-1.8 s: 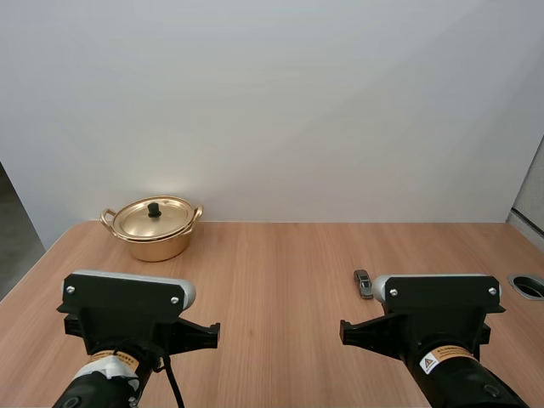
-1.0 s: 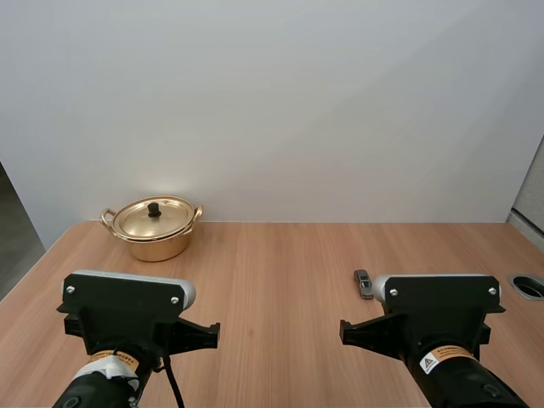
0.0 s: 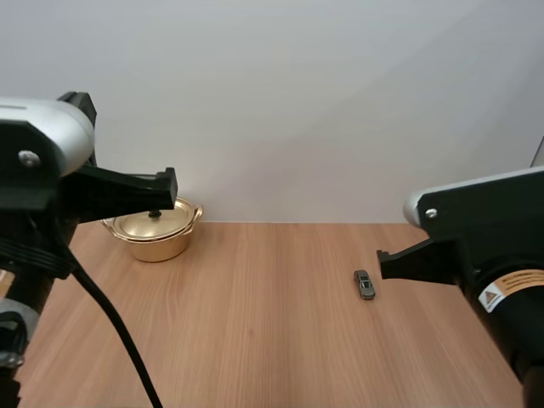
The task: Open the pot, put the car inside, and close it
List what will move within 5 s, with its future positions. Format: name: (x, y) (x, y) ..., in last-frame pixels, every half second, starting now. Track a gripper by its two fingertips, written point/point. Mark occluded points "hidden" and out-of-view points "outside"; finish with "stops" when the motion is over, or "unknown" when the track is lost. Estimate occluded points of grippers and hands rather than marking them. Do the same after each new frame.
robot's left gripper: (74, 104)/(74, 104) (78, 135)/(78, 135) (67, 54)/(69, 55) (79, 76)/(134, 93) (127, 166)/(166, 174) (137, 184)/(171, 191) (143, 199)/(175, 205) (134, 204)/(167, 209) (139, 207)/(164, 210) (139, 207)/(162, 210) (145, 205)/(157, 207)
robot's right gripper: (443, 209)/(443, 209) (427, 204)/(427, 204) (394, 232)/(394, 232) (391, 247)/(391, 247) (399, 246)/(399, 246) (408, 246)/(408, 246) stops

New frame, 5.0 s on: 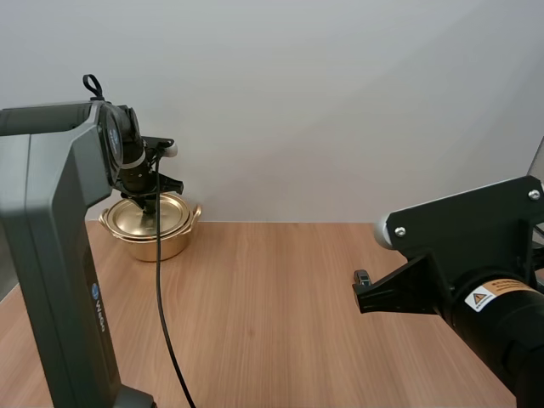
gold pot lid with black knob: (149, 216) (149, 169) (146, 86) (138, 20) (134, 5) (134, 5) (135, 6) (134, 4) (130, 3) (124, 1) hidden
small gray toy car: (364, 284) (364, 284) (364, 284) (364, 284) (364, 284) (364, 284) (364, 284) (364, 284) (366, 284) (335, 237) (261, 221)
robot's left gripper: (145, 205)/(157, 207) (147, 174)/(160, 175) (132, 67)/(149, 67) outside outside outside outside outside outside outside outside
robot's right gripper: (410, 246)/(410, 246) (409, 246)/(409, 246) (409, 221)/(412, 220) (368, 187)/(405, 185) (359, 220)/(389, 219) (354, 259)/(380, 257) (352, 274)/(377, 272) (352, 280)/(375, 277) (356, 279)/(372, 278) (331, 235)/(344, 234) (214, 161)/(227, 161)

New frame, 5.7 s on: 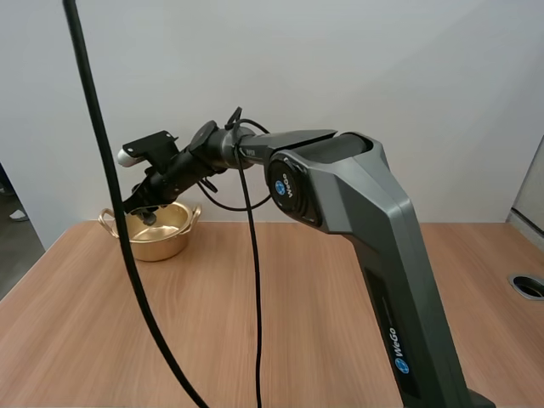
gold pot lid with black knob: hidden (68, 0) (59, 0) (53, 0) (55, 0) (53, 0) (62, 18) (94, 86) (130, 165) (145, 196) (151, 206)
small gray toy car: (144, 214) (155, 214) (159, 213) (161, 214) (165, 224) (167, 232) hidden hidden hidden hidden hidden
robot's left gripper: outside outside outside outside outside outside outside (84, 74)/(105, 79) (127, 164)/(142, 165) (141, 183)/(154, 183) (150, 199)/(163, 199)
robot's right gripper: (128, 208)/(141, 201) (145, 209)/(157, 201) (146, 209)/(157, 201) (147, 209)/(159, 201) (154, 227)/(164, 218) (152, 226)/(166, 215) (171, 174)/(171, 174) (284, 88)/(284, 88) outside outside outside

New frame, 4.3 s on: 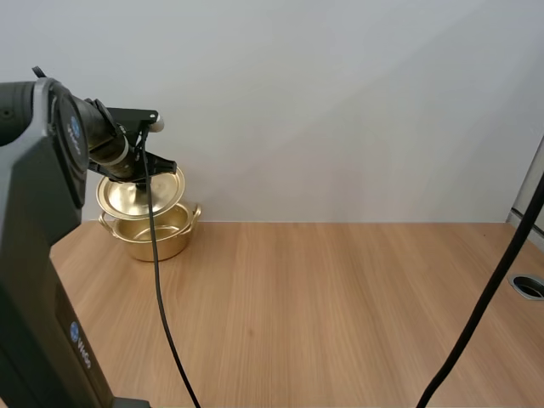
gold pot lid with black knob: (140, 190) (151, 205) (151, 208) (151, 210) (151, 213) stops
robot's left gripper: (133, 177)/(147, 178) (147, 193)/(159, 193) (145, 199)/(158, 200) (146, 204)/(159, 204) (148, 199)/(161, 200) (153, 212)/(165, 212) (143, 204)/(168, 205) (132, 139)/(169, 139) (137, 115)/(179, 112) (136, 153)/(191, 153) (132, 233)/(189, 233)
robot's right gripper: outside outside outside outside outside outside outside outside (411, 0)/(411, 0) (386, 72)/(386, 72) (356, 188)/(356, 188)

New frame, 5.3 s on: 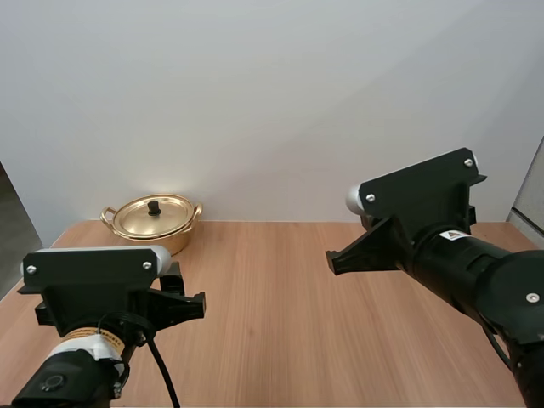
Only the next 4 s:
robot's left gripper: (119, 274)/(175, 271) (130, 297)/(183, 291) (132, 295)/(185, 288) (144, 294)/(174, 290) (159, 292)/(159, 292) stops
robot's right gripper: (365, 220)/(365, 220) (374, 222)/(374, 222) (374, 260)/(374, 260) (385, 252)/(385, 252) (384, 261)/(384, 261) (399, 256)/(399, 256) (403, 273)/(403, 273) (396, 307)/(396, 307) (393, 304)/(393, 304)

